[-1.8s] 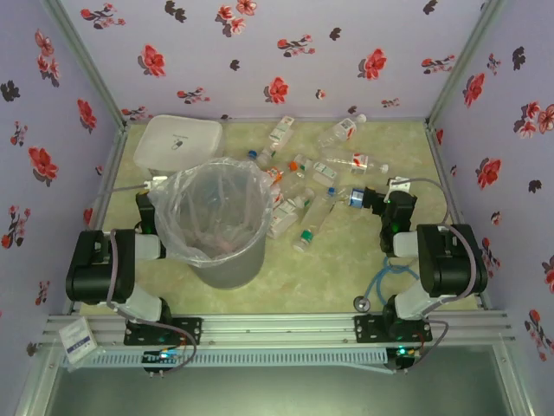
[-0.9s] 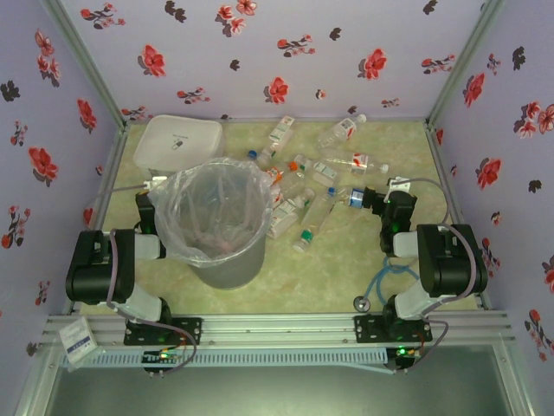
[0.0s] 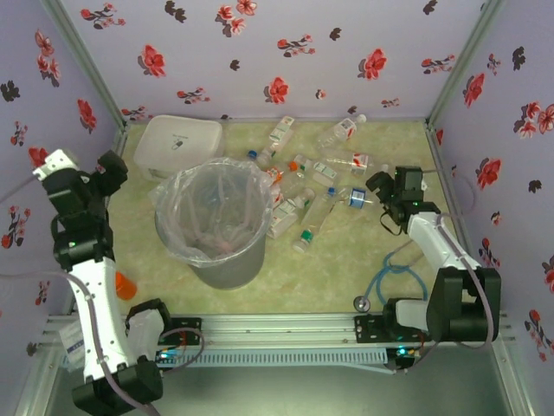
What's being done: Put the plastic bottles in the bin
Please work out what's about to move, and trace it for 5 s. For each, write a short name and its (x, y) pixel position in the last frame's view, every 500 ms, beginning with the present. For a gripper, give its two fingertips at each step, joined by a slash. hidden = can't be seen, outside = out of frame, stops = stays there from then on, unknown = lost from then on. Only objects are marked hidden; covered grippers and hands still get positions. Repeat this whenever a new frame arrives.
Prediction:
grey bin with plastic liner: (216, 221) (216, 221) (216, 221) (216, 221) (219, 221) (226, 221) (230, 219) stops
small bottle with blue label and cap: (351, 197) (351, 199) (351, 201) (363, 193) (354, 160) (272, 178) (240, 211) (230, 237) stops
robot's left gripper: (77, 179)/(108, 156) (146, 189)/(173, 181) (157, 202)/(180, 198) (159, 203)/(182, 200) (167, 200)/(187, 197) (174, 193)/(183, 191) (180, 194)/(184, 194) stops
robot's right gripper: (376, 183)/(394, 206) (361, 190)/(372, 216) (362, 192)/(370, 214) (375, 184)/(383, 201) (380, 144)/(389, 159) (275, 149)/(293, 144) (220, 208)/(236, 193) (213, 230)/(234, 208) (219, 201)/(249, 176) (341, 155)/(374, 164) (319, 196)/(343, 206)

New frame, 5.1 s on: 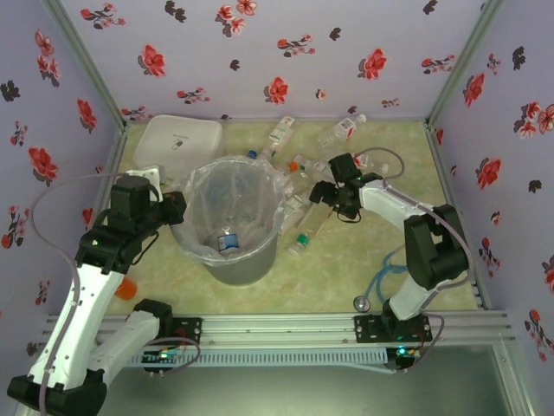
small bottle with blue label and cap: (228, 239) (228, 239) (228, 239) (228, 240) (229, 241) (230, 244) (230, 246) (227, 249) stops
clear bottle with green neck band: (313, 224) (314, 231) (327, 220) (335, 198) (284, 186) (262, 214) (245, 236) stops
robot's right gripper: (317, 199)/(341, 210) (317, 205)/(334, 214) (334, 188)/(350, 197) (353, 146)/(369, 151) (256, 147)/(272, 135) (215, 212)/(229, 196) (219, 223)/(234, 210) (219, 210)/(246, 188) (294, 149)/(331, 145) (372, 141)/(396, 163) (364, 151)/(377, 176)

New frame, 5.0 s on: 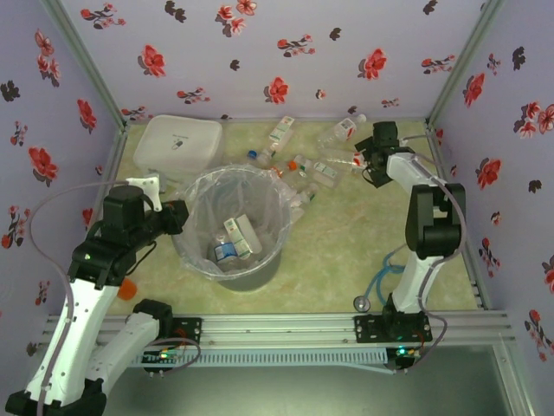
grey bin with plastic liner: (233, 227) (233, 227) (233, 227) (234, 230) (251, 235) (271, 240) (282, 241) stops
small bottle with blue label and cap: (224, 250) (224, 250) (224, 250) (223, 253) (238, 257) (254, 259) (262, 260) stops
clear bottle with green neck band: (242, 236) (241, 237) (241, 237) (241, 240) (257, 248) (274, 254) (283, 257) stops
bottle with red label and white cap: (351, 159) (351, 159) (353, 163) (387, 155) (314, 182) (288, 226) (292, 243) (288, 242) stops
robot's left gripper: (182, 205)/(185, 205) (181, 206)/(185, 206) (181, 206)/(184, 205) (183, 207)/(186, 206) (201, 206)/(205, 206) (225, 204)/(228, 205) (242, 201)/(245, 201) (224, 194)/(241, 198) (173, 188)/(197, 187) (187, 204)/(207, 203) (196, 197)/(217, 198)
robot's right gripper: (364, 151)/(377, 176) (362, 151)/(370, 176) (366, 158)/(370, 174) (405, 148)/(409, 164) (319, 133)/(330, 134) (265, 212)/(279, 198) (276, 226)/(295, 206) (282, 217)/(307, 194) (301, 179)/(337, 163) (322, 180)/(359, 170) (333, 192)/(369, 182)

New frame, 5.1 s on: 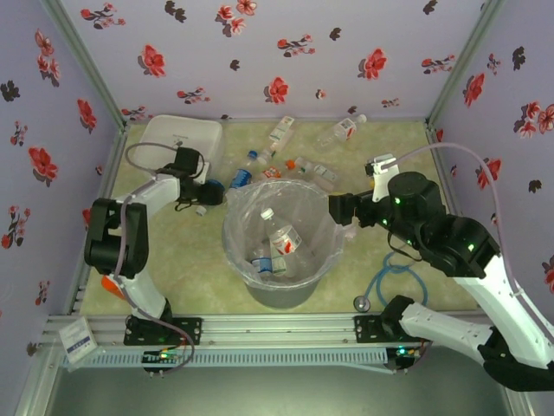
large bottle with blue label: (218, 183) (219, 181) (209, 159) (241, 147) (280, 206) (283, 238) (277, 266) stops
robot's left gripper: (198, 198)/(217, 198) (202, 196)/(216, 197) (193, 178)/(208, 179) (215, 167)/(229, 175) (262, 214)/(272, 227) (259, 225)/(271, 247) (259, 210)/(275, 240) (233, 196)/(256, 222) (183, 191)/(214, 197) (181, 206)/(211, 208) (198, 212)/(223, 214)
robot's right gripper: (334, 194)/(370, 184) (338, 201)/(372, 194) (330, 205)/(359, 199) (366, 182)/(398, 187) (379, 182)/(412, 192) (375, 181)/(408, 192) (367, 183)/(400, 193) (357, 177)/(388, 186) (341, 130)/(361, 148) (329, 120)/(346, 138) (330, 132)/(342, 144)

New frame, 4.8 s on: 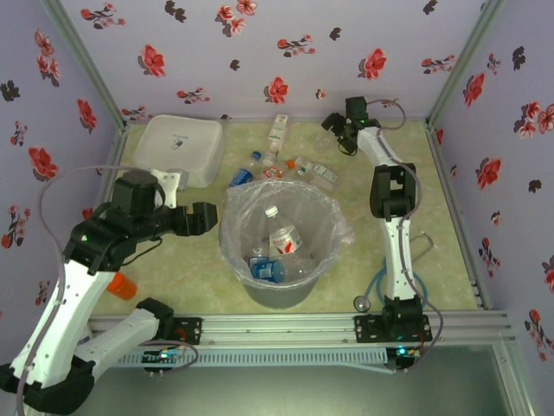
bottle with red label and white cap: (338, 132) (363, 133) (388, 131) (352, 143) (289, 176) (281, 217) (278, 232) (275, 240) (272, 248) (271, 249) (266, 246)
robot's left gripper: (190, 210)/(216, 211) (208, 212)/(233, 216) (221, 209)/(241, 213) (228, 208)/(241, 212) (229, 206)/(240, 209) (228, 204)/(240, 206) (228, 203)/(239, 205) (230, 202)/(241, 204) (233, 200)/(243, 202) (234, 200)/(242, 202) (234, 199)/(237, 200)
robot's right gripper: (327, 127)/(343, 143) (343, 141)/(355, 151) (377, 135)/(391, 144) (364, 143)/(380, 146) (284, 214)/(297, 202) (283, 229)/(305, 209) (291, 215)/(318, 194) (274, 212)/(289, 199) (278, 229)/(291, 217) (346, 173)/(376, 162) (349, 158)/(380, 159)

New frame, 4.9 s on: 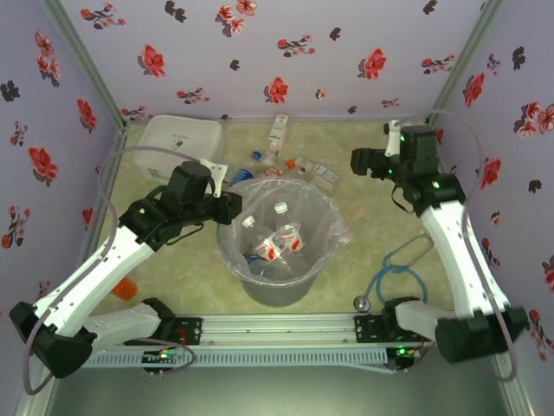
grey bin with plastic liner: (278, 240) (253, 232) (227, 224) (212, 219) (223, 221) (236, 224) (240, 225) (239, 225) (238, 225) (232, 224) (222, 222)
bottle with red label and white cap: (290, 237) (265, 228) (239, 219) (224, 213) (235, 214) (248, 217) (251, 218) (251, 218) (254, 216) (248, 215) (238, 213)
large bottle with blue label: (274, 269) (253, 261) (232, 253) (219, 248) (228, 249) (239, 252) (242, 253) (241, 253) (241, 253) (236, 252) (227, 250)
bottle with red label and white cap: (271, 248) (247, 241) (223, 234) (209, 229) (218, 229) (230, 232) (234, 233) (235, 233) (236, 234) (231, 233) (221, 233)
clear bottle with green neck band: (319, 173) (319, 174) (319, 174) (326, 172) (334, 149) (283, 151) (245, 178) (245, 201) (247, 223) (242, 231) (233, 229)
robot's left gripper: (237, 199)/(240, 200) (185, 194)/(189, 193) (159, 199)/(163, 198) (162, 197)/(166, 197) (170, 195)/(174, 195) (193, 196)/(197, 196) (191, 198)/(194, 198) (190, 198)/(194, 198) (190, 198)/(194, 197) (177, 198)/(181, 197) (155, 202)/(159, 201)
robot's right gripper: (358, 155)/(390, 156) (327, 157)/(355, 153) (307, 173)/(330, 162) (320, 176)/(338, 169) (344, 157)/(360, 156) (297, 156)/(311, 148) (245, 198)/(258, 188) (247, 200)/(268, 183) (270, 180)/(296, 163) (338, 176)/(369, 178) (320, 184)/(337, 194)

